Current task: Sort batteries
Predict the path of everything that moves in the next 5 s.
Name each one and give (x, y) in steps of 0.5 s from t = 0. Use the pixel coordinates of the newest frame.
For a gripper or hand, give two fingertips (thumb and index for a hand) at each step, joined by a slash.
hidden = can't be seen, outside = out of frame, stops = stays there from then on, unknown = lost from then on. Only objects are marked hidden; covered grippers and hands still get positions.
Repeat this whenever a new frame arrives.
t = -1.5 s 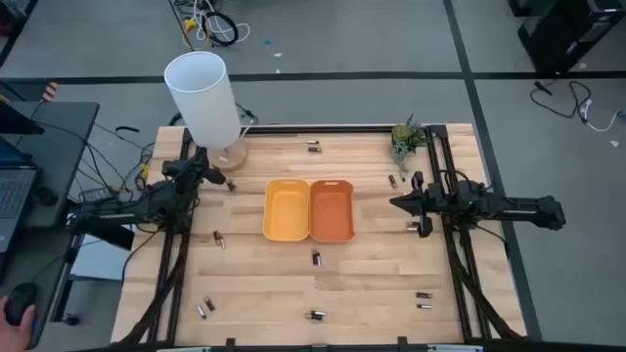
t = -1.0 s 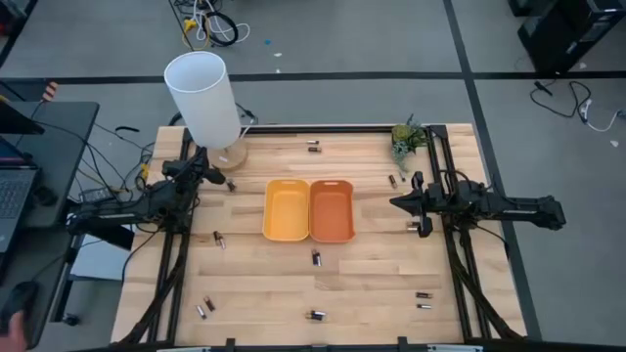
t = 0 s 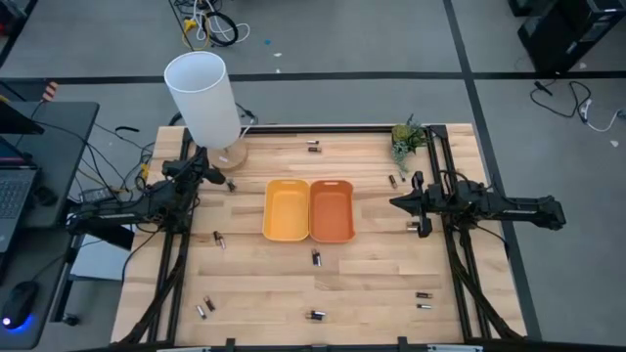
robot's left gripper: (206, 148)/(207, 148) (210, 148)/(211, 148) (209, 146)/(210, 146) (218, 152)/(219, 153) (222, 155)/(222, 155) (232, 167)/(233, 167) (231, 180)/(240, 186) (235, 182)/(244, 190) (234, 184)/(242, 194) (225, 170)/(236, 181) (214, 176)/(229, 179)
robot's right gripper: (390, 202)/(390, 202) (394, 178)/(394, 178) (400, 170)/(400, 170) (392, 182)/(392, 182) (389, 183)/(389, 183) (385, 187)/(387, 181) (382, 190)/(387, 177) (382, 187)/(387, 174) stops

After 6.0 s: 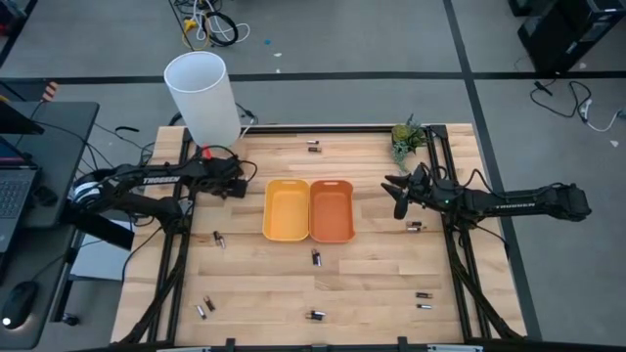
black and copper battery: hidden hidden hidden hidden hidden (248, 176) (252, 173) (255, 169) (259, 166) hidden (285, 196)
slim silver battery: hidden (253, 179) (262, 178) (270, 176) (279, 176) (289, 176) (297, 176) (306, 177) (314, 177) (322, 177) (328, 177)
robot's left gripper: (219, 189)/(230, 191) (226, 195)/(235, 201) (226, 197)/(232, 206) (218, 201)/(229, 203) (216, 201)/(227, 199) (215, 205)/(226, 201) (217, 198)/(221, 197) (224, 191)/(227, 191) (251, 183)/(254, 184) (273, 176)/(274, 178) (283, 191)/(283, 194)
robot's right gripper: (381, 184)/(385, 178) (382, 186)/(385, 181) (382, 184)/(385, 179) (381, 185)/(384, 180) (380, 187)/(383, 182) (379, 201)/(380, 195) (380, 202)/(382, 196) (381, 203)/(383, 197) (382, 196)/(385, 192) (384, 188)/(387, 184) (384, 187)/(387, 184)

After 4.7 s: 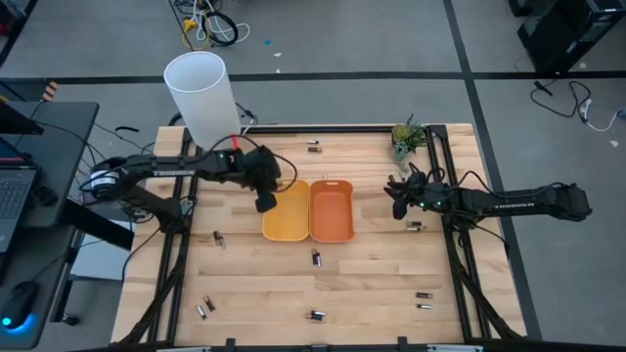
slim silver battery: (325, 177) (331, 177) (336, 177) stops
robot's left gripper: (276, 187)/(277, 189) (285, 189)/(285, 196) (290, 167)/(292, 178) (294, 141)/(295, 149) (294, 129)/(296, 136) (299, 125)/(301, 132) (296, 137)/(298, 143) (297, 138)/(300, 144) (298, 137)/(301, 143) (302, 132)/(305, 138) (303, 140)/(306, 145)
robot's right gripper: (384, 188)/(387, 184) (385, 181)/(388, 179) (380, 182)/(382, 180) (376, 185)/(378, 183) (364, 137)/(366, 134) (329, 122)/(332, 117) (323, 139)/(323, 133) (319, 142)/(319, 136) stops

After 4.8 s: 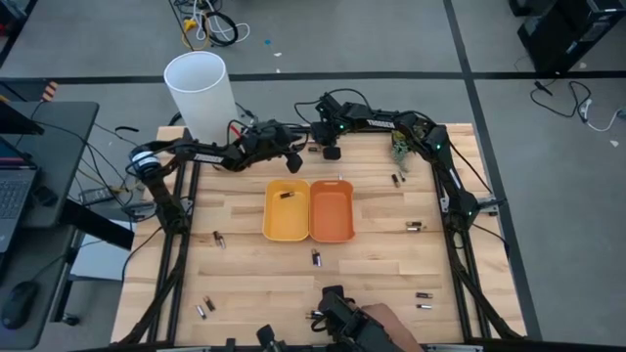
hand on the right: (348, 324)/(356, 307) (348, 324)/(356, 307) (353, 327)/(362, 311) (359, 330)/(367, 314) (364, 332)/(372, 317) (367, 332)/(376, 317) (368, 333)/(377, 318) (372, 336)/(380, 322) outside outside outside
robot's left gripper: (302, 138)/(306, 144) (304, 137)/(307, 142) (303, 136)/(307, 141) (283, 127)/(288, 131) (295, 131)/(299, 136) (287, 137)/(292, 141) (287, 140)/(288, 141) (294, 140)/(295, 140) (313, 142)/(313, 143) (326, 163)/(326, 164) (335, 178)/(335, 180)
robot's right gripper: (318, 144)/(317, 140) (317, 144)/(317, 142) (321, 141)/(321, 141) (321, 142)/(322, 141) (326, 151)/(327, 148) (328, 151)/(328, 148) (328, 151)/(328, 148) (332, 159)/(332, 157) (339, 151)/(339, 149) (343, 136)/(343, 134) (335, 132)/(335, 131)

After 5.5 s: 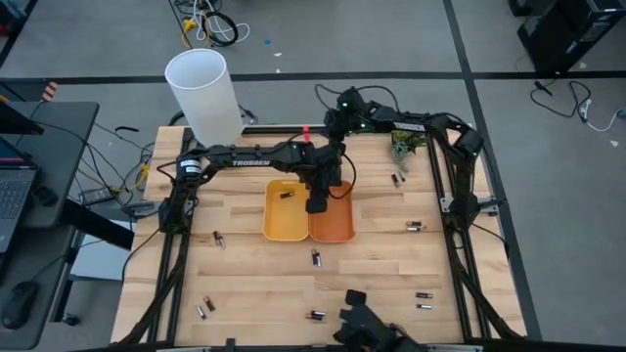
slim silver and black battery: hidden (326, 206) (325, 201) (324, 196) stops
hand on the right: (374, 339)/(382, 325) (360, 331)/(369, 315) (358, 333)/(366, 316) (355, 338)/(364, 322) (357, 340)/(365, 324) (357, 347)/(367, 333) outside outside outside outside outside
robot's left gripper: (327, 195)/(327, 197) (324, 194)/(323, 198) (322, 174)/(322, 179) (316, 161)/(317, 166) (307, 170)/(308, 174) (291, 162)/(293, 166) (284, 170)/(286, 174) (294, 151)/(296, 155) (299, 142)/(301, 145) (300, 146)/(303, 151) (298, 151)/(298, 155)
robot's right gripper: (322, 135)/(323, 131) (317, 146)/(318, 139) (317, 149)/(318, 142) (318, 156)/(318, 149) (319, 157)/(319, 150) (313, 161)/(313, 153) (308, 158)/(310, 151) (308, 161)/(310, 153) (333, 140)/(336, 133) (344, 140)/(347, 133) (349, 139)/(352, 133)

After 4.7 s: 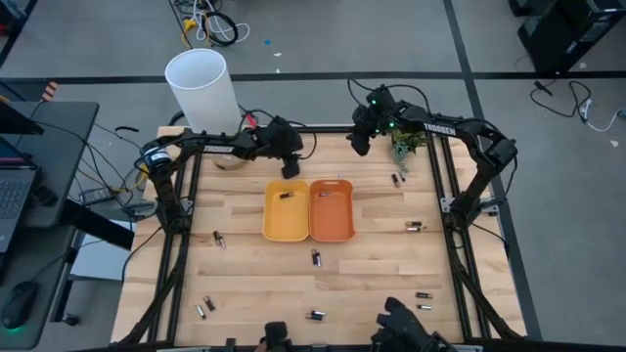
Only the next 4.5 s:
black and copper battery: hidden hidden (301, 158) hidden hidden (303, 160) (305, 161) hidden hidden (323, 166)
robot's left gripper: (300, 149)/(301, 155) (302, 148)/(302, 152) (305, 139)/(307, 141) (300, 151)/(304, 152) (298, 151)/(305, 151) (299, 156)/(311, 155) (296, 158)/(304, 160) (294, 157)/(297, 158) (303, 145)/(305, 147) (297, 151)/(298, 154)
robot's right gripper: (346, 139)/(349, 132) (349, 139)/(353, 132) (347, 139)/(351, 132) (350, 141)/(354, 134) (351, 140)/(354, 133) (352, 141)/(354, 133) (355, 142)/(358, 135) (355, 141)/(358, 134) (354, 145)/(357, 138) (352, 157)/(355, 152)

